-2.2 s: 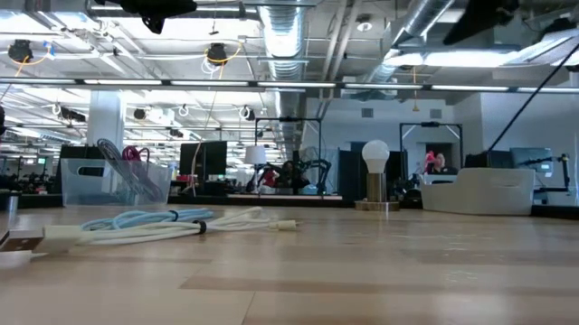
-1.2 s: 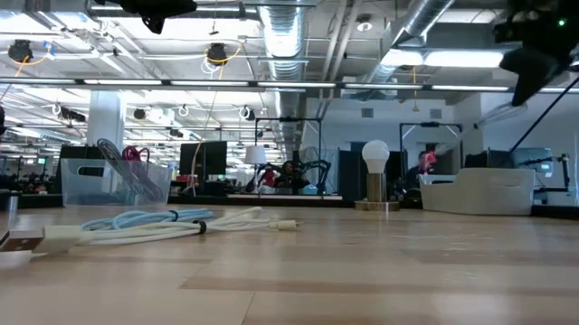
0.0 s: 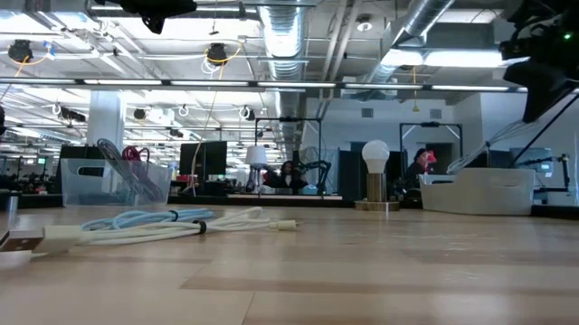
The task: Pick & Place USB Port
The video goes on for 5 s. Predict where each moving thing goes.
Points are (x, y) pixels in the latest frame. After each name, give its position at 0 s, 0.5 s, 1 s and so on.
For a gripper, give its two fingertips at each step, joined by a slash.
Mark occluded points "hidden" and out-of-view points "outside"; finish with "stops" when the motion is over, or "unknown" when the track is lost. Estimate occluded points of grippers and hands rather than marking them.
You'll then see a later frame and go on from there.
gray USB cable: (491, 144) (493, 183) stops
robot's left gripper: (196, 8)/(192, 1) (196, 8)/(192, 1) (196, 8)/(192, 1) (196, 8)/(192, 1) (196, 7)/(192, 1) (201, 48)/(199, 42) (204, 68)/(201, 61) (218, 29)/(214, 22) (217, 60)/(219, 52) (215, 108)/(218, 100) (216, 101)/(216, 100)
robot's right gripper: (530, 120)/(531, 120) (526, 119)/(531, 117) (495, 116)/(498, 116) (412, 41)/(414, 46) (391, 39)/(392, 43) (373, 66)/(374, 68) (375, 63)/(375, 65) (372, 76)/(371, 77) (378, 89)/(378, 91) (383, 96)/(383, 96) (385, 98)/(385, 98)

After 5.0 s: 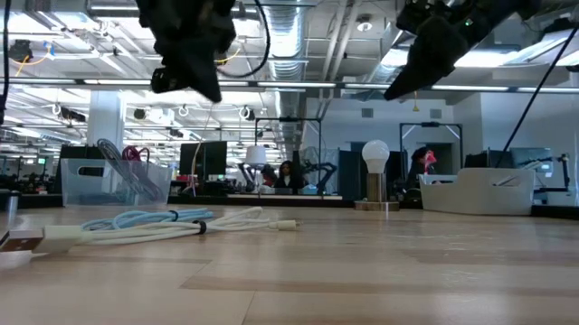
light blue USB cable: (148, 219) (148, 219) (148, 219) (148, 219) (159, 217) (209, 166) (289, 68) (302, 60) (309, 51) (317, 43) (322, 36)
robot's left gripper: (216, 101)/(216, 100) (174, 146)/(174, 146) (184, 171)/(194, 166) (186, 222)/(203, 218) (203, 218)/(206, 217) (258, 173)/(258, 172) (302, 38)/(302, 38) (318, 10)/(318, 10) outside outside outside
robot's right gripper: (385, 98)/(385, 98) (395, 109)/(395, 110) (402, 115)/(401, 115) (405, 118)/(405, 118) (405, 118)/(405, 118) (421, 121)/(422, 120) (442, 75)/(442, 75) (452, 43)/(452, 43) (423, 33)/(421, 37) (389, 35)/(387, 44) (343, 37)/(343, 44)

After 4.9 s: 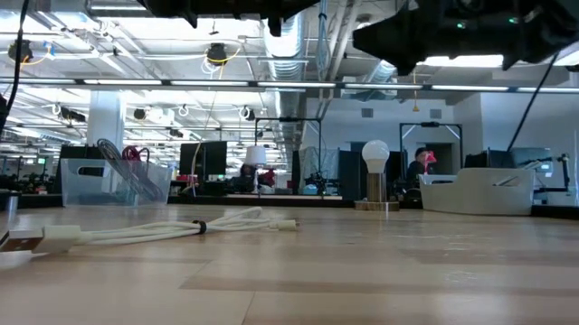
light blue USB cable: (323, 36) (319, 38) (316, 39) (319, 44) (347, 64) (407, 96) (459, 141) (469, 172) (459, 183) stops
robot's left gripper: outside outside outside outside (290, 4)/outside outside (228, 1)/outside (228, 0)/outside (228, 0)/outside (228, 1)/outside (240, 38)/(241, 30)
robot's right gripper: (352, 37)/(352, 44) (315, 30)/(316, 37) (309, 42)/(309, 42) (310, 46)/(310, 46) (330, 62)/(330, 62) (402, 93)/(402, 93) (466, 145)/(466, 145) (476, 173)/(476, 173) (463, 172)/(468, 172) (436, 161)/(442, 162) (395, 99)/(396, 104)

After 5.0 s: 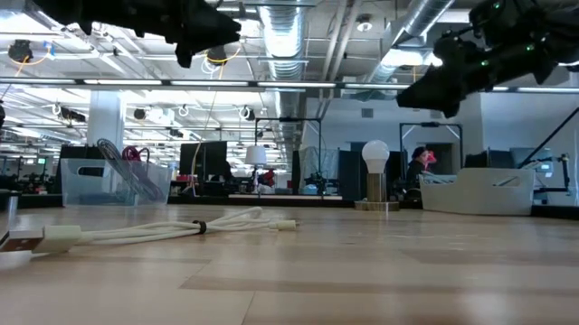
white USB cable: (161, 230) (161, 230) (161, 230) (161, 230) (161, 230) (161, 230) (161, 230) (161, 230) (160, 228) (182, 200) (246, 108)
robot's left gripper: (240, 36)/(241, 28) (210, 72)/(214, 66) (232, 111)/(238, 103) (269, 96)/(276, 85) (301, 76)/(307, 64) (272, 133)/(281, 118) (230, 189)/(248, 171) (238, 219)/(252, 210) (248, 227)/(251, 225) (281, 180)/(281, 180) (300, 51)/(300, 51)
robot's right gripper: (395, 101)/(397, 106) (394, 99)/(396, 103) (394, 98)/(396, 102) (396, 106)/(398, 110) (400, 116)/(402, 119) (401, 116)/(403, 120) (401, 118)/(403, 121) (405, 126)/(408, 129) (405, 126)/(408, 129) (405, 125)/(407, 129) (396, 95)/(396, 101)

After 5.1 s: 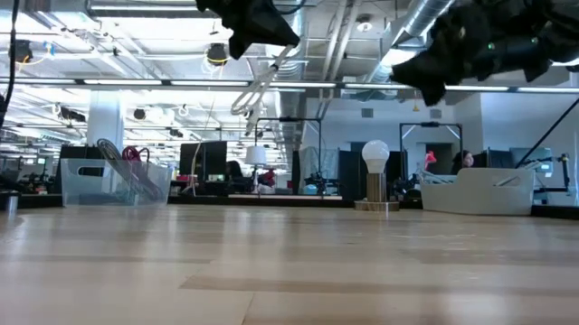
white USB cable: (262, 84) (276, 75) (276, 75) (274, 74) (275, 73) (273, 69) (272, 69) (273, 71) (274, 73) (285, 81) (330, 98)
robot's left gripper: (296, 44)/(296, 44) (303, 32)/(303, 32) (304, 31)/(304, 31) (304, 31)/(304, 30) (304, 30)/(304, 30) (305, 25)/(305, 24) (305, 25)/(305, 24) (305, 24)/(305, 24) (305, 25)/(305, 25) (297, 25)/(298, 20) (280, 29)/(283, 16)
robot's right gripper: (391, 72)/(388, 80) (358, 51)/(354, 60) (297, 52)/(295, 61) (264, 60)/(263, 67) (265, 67)/(265, 67) (275, 97)/(275, 98) (283, 71)/(281, 77) (278, 50)/(276, 58) (277, 55)/(277, 56) (281, 68)/(281, 68) (320, 77)/(320, 77)

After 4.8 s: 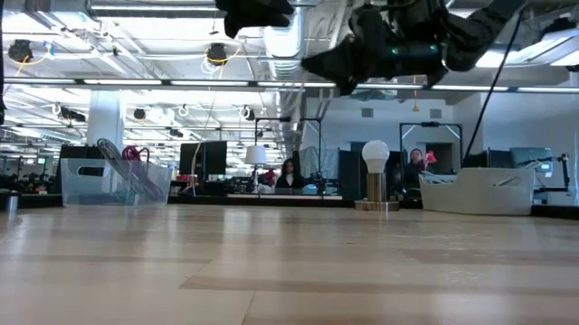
white USB cable: (297, 88) (380, 115) (439, 142) (460, 166) (459, 178) (455, 178) stops
robot's left gripper: (288, 23)/(291, 13) (260, 32)/(263, 20) (246, 17)/(247, 3) (245, 16)/(247, 3) (245, 16)/(247, 3) (245, 16)/(247, 3) (245, 16)/(247, 3) (246, 13)/(248, 1) (247, 11)/outside outside outside
robot's right gripper: (298, 66)/(298, 66) (367, 92)/(367, 92) (434, 118)/(434, 118) (456, 151)/(456, 151) (459, 165)/(464, 163) (461, 164)/(469, 160) (450, 159)/(460, 155) (446, 158)/(454, 154) (442, 157)/(450, 153) (413, 128)/(419, 127) (429, 49)/(432, 54)

